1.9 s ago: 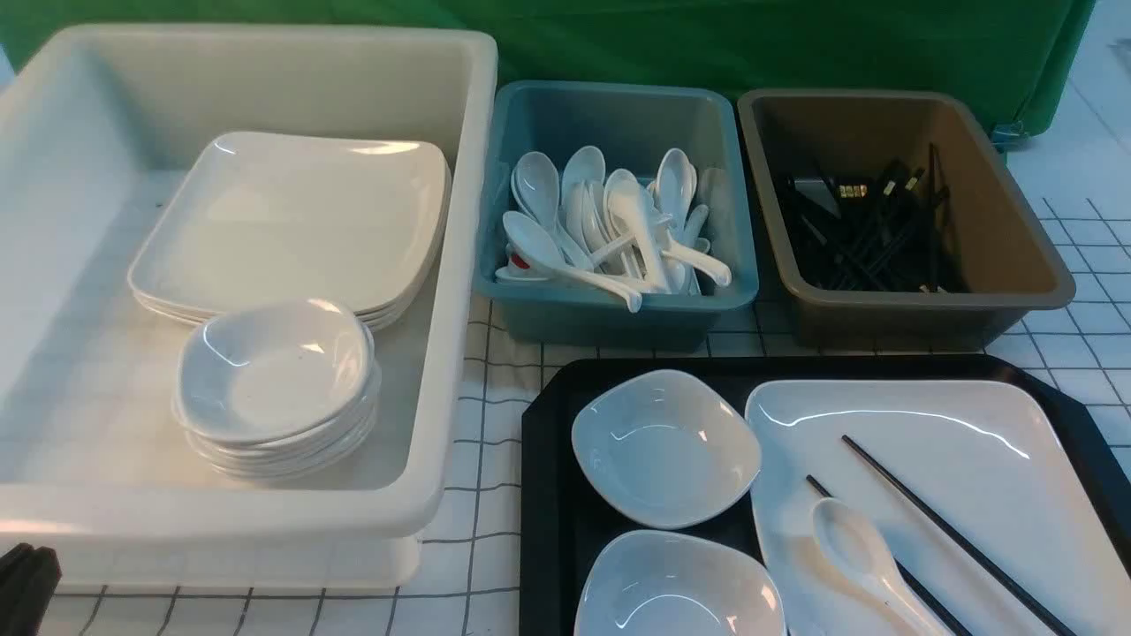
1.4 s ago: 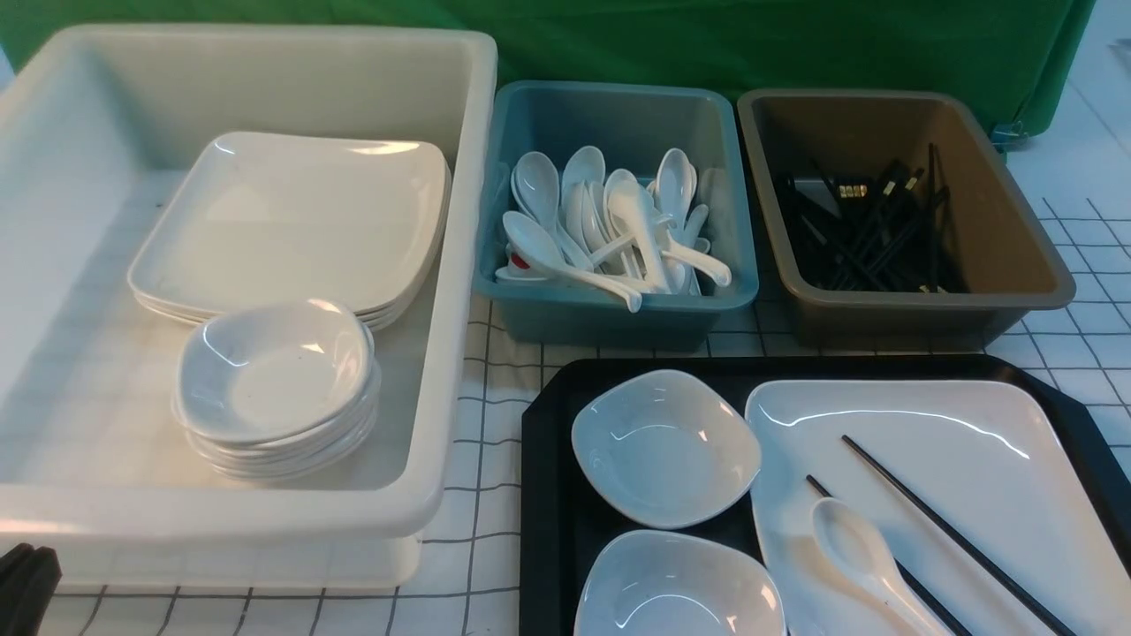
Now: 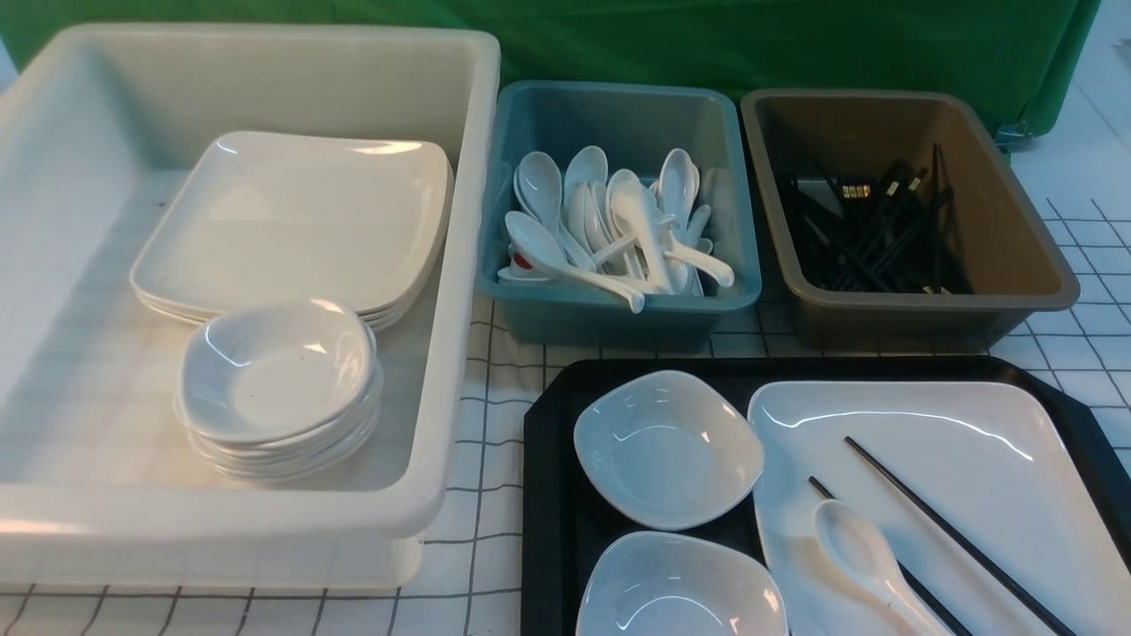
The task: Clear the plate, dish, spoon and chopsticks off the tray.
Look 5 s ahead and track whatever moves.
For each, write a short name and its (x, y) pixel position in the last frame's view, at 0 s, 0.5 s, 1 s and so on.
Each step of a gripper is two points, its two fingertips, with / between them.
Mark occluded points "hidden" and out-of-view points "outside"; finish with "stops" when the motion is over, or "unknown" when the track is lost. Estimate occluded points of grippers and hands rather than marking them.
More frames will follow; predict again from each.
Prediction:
black chopstick: (965, 541) (965, 541) (965, 541) (965, 541) (952, 541) (936, 542) (920, 542) stops
black chopstick: (910, 578) (910, 578) (910, 578) (910, 578) (904, 574) (896, 569) (889, 565) stops
robot's left gripper: outside (387, 433)/(387, 433) (657, 596)/(657, 596) (658, 576)/(659, 577) (672, 555)/(673, 557) (673, 555)/(674, 556) (673, 555)/(674, 556) (676, 550)/(677, 551) (680, 541)/(682, 542) (737, 591)/(738, 592) (804, 532)/(805, 533)
robot's right gripper: outside (1122, 499)/(1122, 499) (972, 586)/(1055, 543) (939, 597)/(1016, 558) (918, 589)/(990, 552) (920, 571)/(947, 558) (913, 549)/(929, 540) (914, 580)/(968, 552) (925, 599)/(982, 572) (909, 572)/(980, 541) (897, 583)/(964, 550)

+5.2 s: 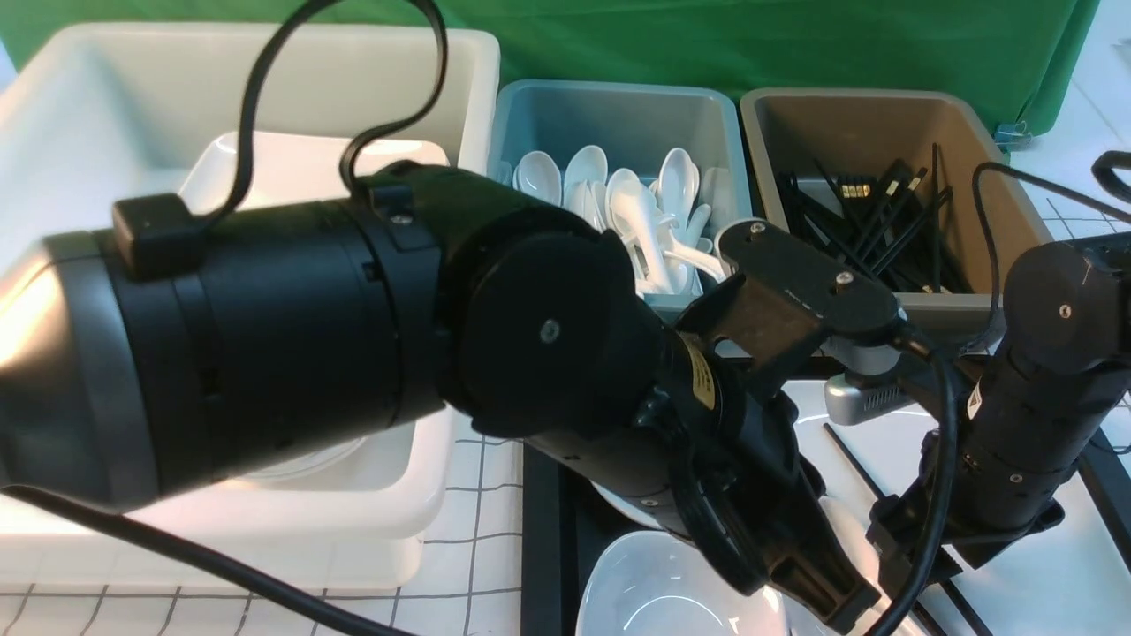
black chopstick: (917, 542) (917, 546) (916, 541) (917, 541) (918, 541) (921, 541) (946, 524) (986, 488) (1015, 150) (914, 167) (888, 235)
black chopstick: (882, 562) (907, 556) (913, 546) (914, 546) (915, 545) (917, 544) (942, 529) (983, 491) (1020, 155) (913, 173) (868, 242)
robot's left gripper: (797, 533)/(799, 535) (792, 540)/(793, 541) (790, 540)/(792, 542) (791, 538)/(792, 539) (785, 546)/(786, 547) (784, 545)/(785, 546) (784, 543)/(785, 544) (820, 461)/(822, 462) (827, 43)/(829, 44) (790, 145)/(792, 145) (787, 291)/(789, 291)
robot's right gripper: (894, 591)/(960, 558) (894, 593)/(959, 559) (903, 589)/(968, 553) (909, 566)/(975, 530) (917, 583)/(982, 546) (928, 601)/(998, 567) (964, 604)/(979, 596) (1009, 553)/(1025, 544) (993, 100)/(1011, 97) (894, 138)/(913, 135) (1044, 78)/(1051, 76)

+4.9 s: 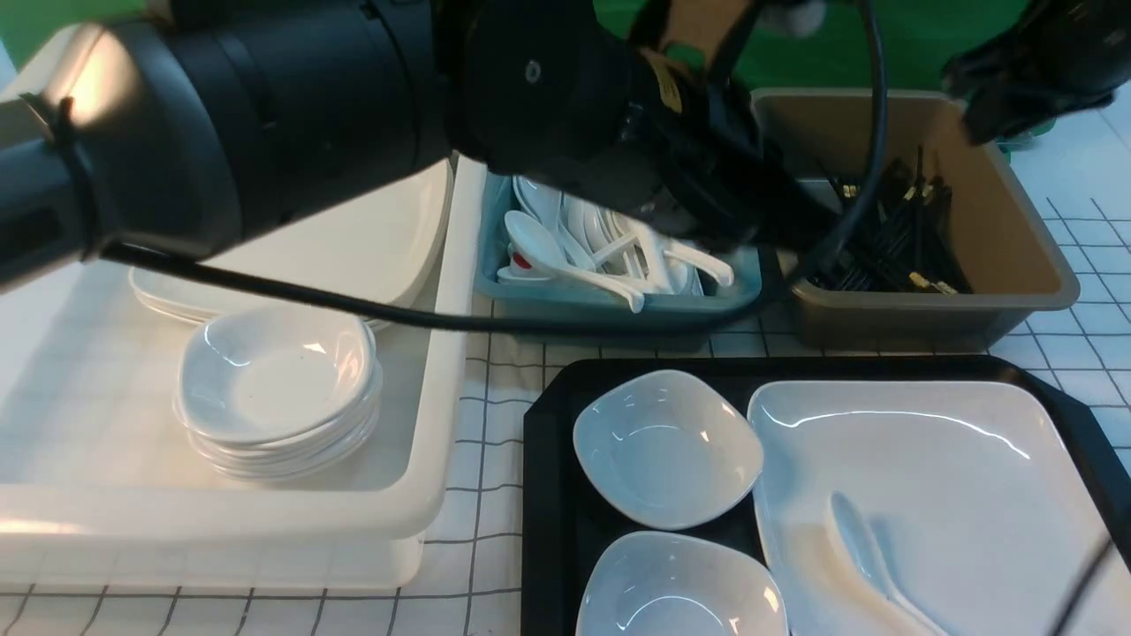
white soup spoon: (878, 565) hidden (866, 571) (863, 572) (785, 464) (659, 282) (575, 167) (560, 158) (555, 155) (555, 155) hidden
small white dish: (680, 604) (680, 604) (680, 604) (680, 604) (680, 604) (680, 604) (680, 604) (680, 604) (680, 604) (681, 596) (682, 556)
robot's left gripper: (775, 213)/(776, 214) (906, 543)/(907, 545) (853, 539)/(858, 548) (749, 512)/(755, 521) (711, 454)/(717, 462) (600, 124)/(609, 127) (586, 218)/(594, 222) (652, 512)/(669, 533) (608, 536)/(662, 598) (615, 584)/(641, 613) (631, 518)/(634, 521)
robot's right gripper: (969, 133)/(996, 128) outside (1053, 618)/(1094, 604) outside (906, 537)/(920, 527) (719, 144)/(734, 139) (693, 138)/(745, 122) (981, 98)/(983, 97) (1114, 499)/(1115, 498) (1108, 508)/(1110, 507) (1091, 495)/(1091, 495)

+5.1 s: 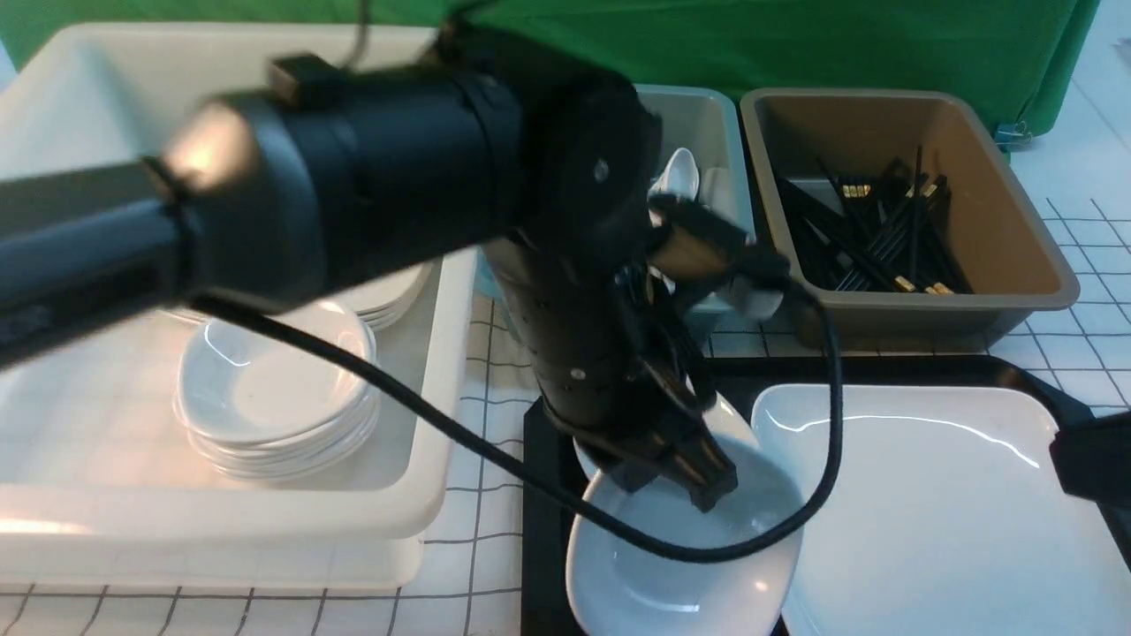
small white dish: (682, 548) (382, 161) (276, 307) (254, 356) (272, 364) (276, 366) hidden hidden hidden (276, 366) (276, 367)
small white dish: (666, 449) (666, 449) (666, 449) (666, 449) (666, 449) (666, 449) (663, 445) (601, 420) (459, 376) (317, 332) (263, 330)
robot's left gripper: (637, 472)/(641, 475) (295, 119)/(300, 120) (170, 305)/(174, 304) (40, 255)/(118, 245) (564, 289)/(567, 291) (674, 460)/(718, 529) (658, 484)/(688, 546) (675, 482)/(682, 495) (523, 91)/(527, 94) (280, 242)/(283, 244) (303, 344)/(339, 365)
robot's right gripper: (1068, 467)/(1068, 466) (852, 285)/(852, 284) (646, 318)/(646, 318) (774, 325)/(775, 324) (1126, 320)/(1127, 320) (1099, 427)/(1099, 427) (1093, 402)/(1093, 402) (1073, 396)/(1074, 395) (998, 172)/(999, 172) (652, 116)/(653, 115) (596, 135)/(597, 134)

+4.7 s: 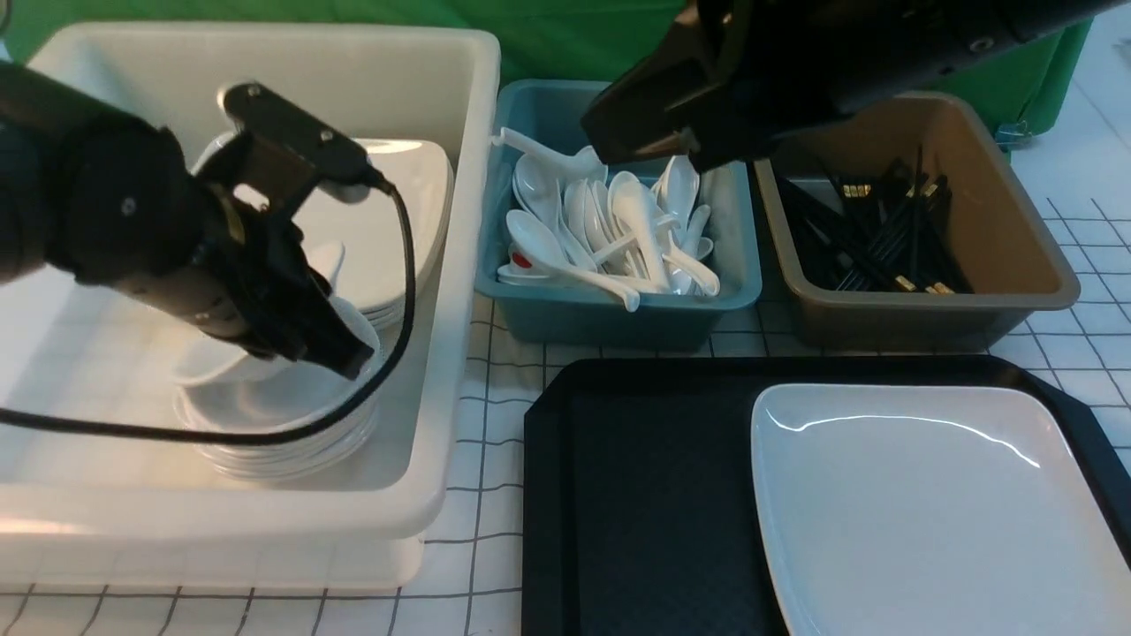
small white dish: (260, 314) (266, 340) (270, 360) hidden hidden hidden hidden hidden (270, 360) stops
large white square plate: (942, 525) (942, 525) (942, 525) (942, 525) (942, 522) (942, 517) (743, 390) (495, 232) (247, 74) (233, 151) (259, 174)
robot's left gripper: (310, 320)/(314, 322) (301, 322)/(372, 349) (645, 251)/(646, 251) (771, 393)/(813, 410) (754, 408)/(814, 433) (784, 408)/(802, 414) (810, 202)/(814, 204) outside outside (39, 154)/(41, 150) (99, 174)/(106, 164)
robot's right gripper: (599, 136)/(600, 134) (634, 143)/(635, 141) (1086, 230)/(1088, 229) outside outside outside outside outside (715, 72)/(716, 71) (595, 85)/(596, 84) (595, 96)/(596, 95)

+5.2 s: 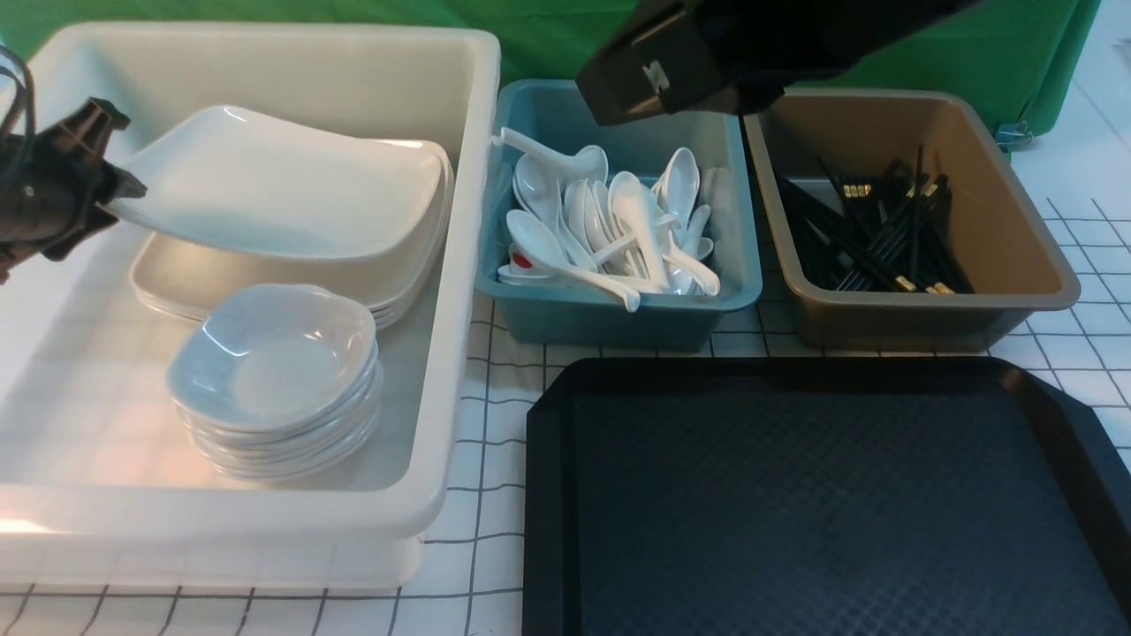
large white square plate: (277, 186) (292, 219) stops
robot's left gripper: (114, 208)/(136, 181) (61, 209)/(121, 168) (249, 38)/(250, 38) (202, 205)/(203, 205) (185, 486)/(186, 486) (160, 427)/(162, 428) (132, 429)/(134, 430) outside outside stops
robot's right gripper: (595, 96)/(596, 95) (602, 116)/(603, 115) outside outside outside outside outside outside outside outside outside

